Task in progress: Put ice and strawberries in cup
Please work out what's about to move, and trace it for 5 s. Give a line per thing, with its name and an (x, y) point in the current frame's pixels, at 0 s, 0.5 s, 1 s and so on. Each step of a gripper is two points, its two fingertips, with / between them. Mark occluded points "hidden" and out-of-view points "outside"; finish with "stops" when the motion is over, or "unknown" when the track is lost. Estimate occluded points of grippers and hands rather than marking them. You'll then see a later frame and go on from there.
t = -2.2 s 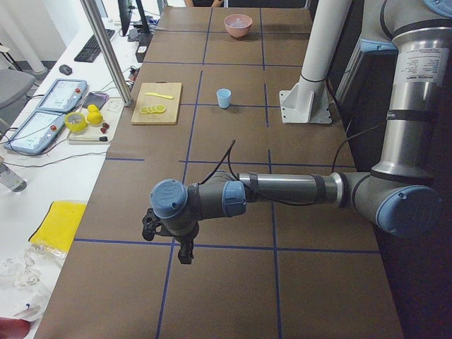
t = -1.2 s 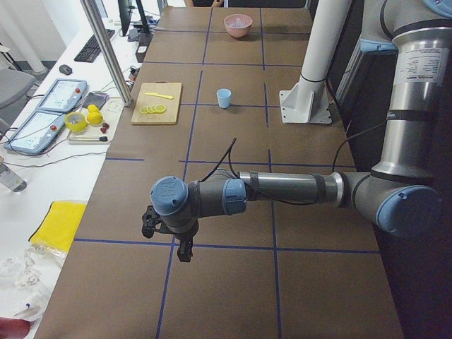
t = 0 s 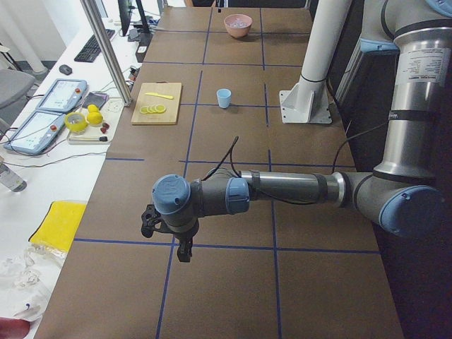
robot's right gripper: (218, 11)/(215, 5) (224, 16)/(220, 11) (229, 18)/(224, 14) (230, 20)/(225, 16) (232, 20)/(227, 16) (234, 20)/(229, 17) (235, 21)/(231, 17) (235, 21)/(231, 18) stops

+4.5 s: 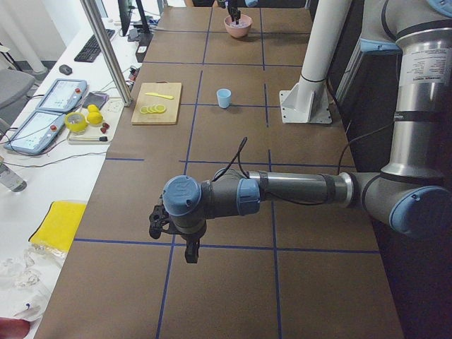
clear ice cube: (237, 24) (237, 24) (237, 24) (237, 24) (234, 20) (228, 14) (223, 8) (220, 21) (218, 34) (218, 49) (221, 63)
robot's right gripper: (237, 22)/(233, 20) (237, 23)/(233, 20) (237, 23)/(234, 20) (237, 23)/(234, 21) (235, 22)/(234, 21) (232, 15)/(230, 14) (222, 7)/(221, 5) (211, 10)/(210, 8) (210, 27)/(209, 26) (219, 52)/(219, 50) (226, 75)/(226, 73)

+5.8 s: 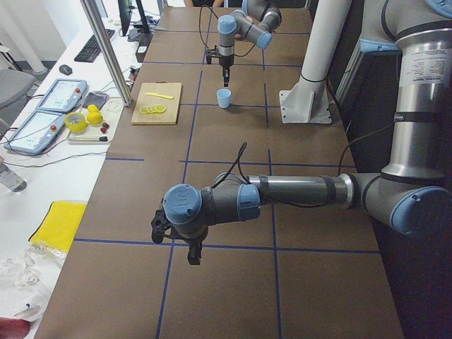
robot's left gripper: (198, 257)/(201, 229) (198, 257)/(201, 229) (198, 257)/(200, 229) (198, 257)/(200, 229) (198, 257)/(200, 229) (197, 256)/(199, 228) (195, 254)/(199, 226) (196, 253)/(199, 225) (194, 246)/(198, 219) (193, 242)/(196, 215) (195, 238)/(198, 212)
robot's right gripper: (224, 86)/(224, 84) (222, 90)/(222, 88) (222, 91)/(222, 89) (223, 93)/(223, 87) (221, 88)/(220, 78) (210, 60)/(211, 50) (212, 36)/(211, 26) (220, 19)/(216, 10) (227, 1)/outside (230, 1)/outside (234, 5)/outside

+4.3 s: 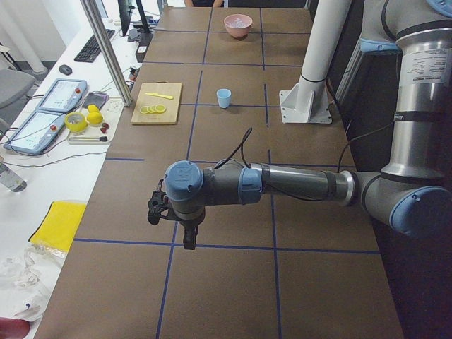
robot's left gripper: (193, 243)/(196, 216) (193, 241)/(197, 214) (195, 235)/(198, 211) (195, 234)/(197, 209) stops
robot's right gripper: outside (232, 4)/outside (235, 7)/(231, 1) (238, 15)/(234, 9) (240, 18)/(235, 12) (242, 21)/(237, 15) (242, 23)/(238, 18) stops

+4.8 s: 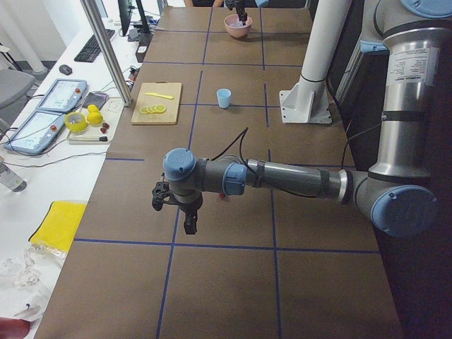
clear ice cube: (244, 25) (242, 23) (240, 20) (234, 16) (222, 10) (224, 25) (228, 42) (229, 67) (229, 81) (228, 86) (227, 92)
robot's left gripper: (194, 231)/(197, 208) (194, 231)/(197, 208) (194, 231)/(197, 207) (194, 231)/(197, 208) (193, 231)/(197, 207) (191, 229)/(196, 205) (190, 222)/(196, 200) stops
robot's right gripper: (243, 23)/(240, 20) (243, 23)/(240, 20) (241, 21)/(239, 20) (234, 10)/(233, 9) (221, 7)/(220, 5) (220, 23)/(219, 22) (226, 41)/(225, 39) (229, 67)/(228, 65) (227, 87)/(226, 85) (225, 92)/(225, 89) (225, 92)/(225, 89)

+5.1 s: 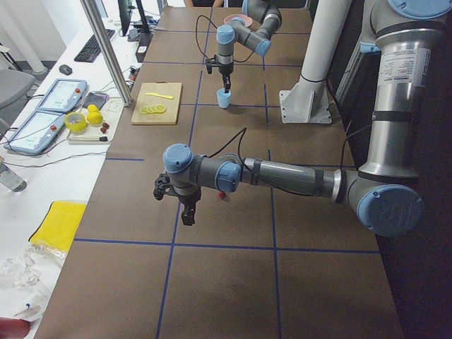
robot's right gripper: (225, 92)/(225, 89) (226, 94)/(224, 87) (225, 92)/(222, 82) (220, 64)/(219, 54) (218, 31)/(215, 23) (224, 13)/(220, 6) (234, 11)/(228, 5) (235, 15)/(229, 9) (235, 16)/(231, 12) (238, 19)/(234, 15) (239, 19)/(235, 15)

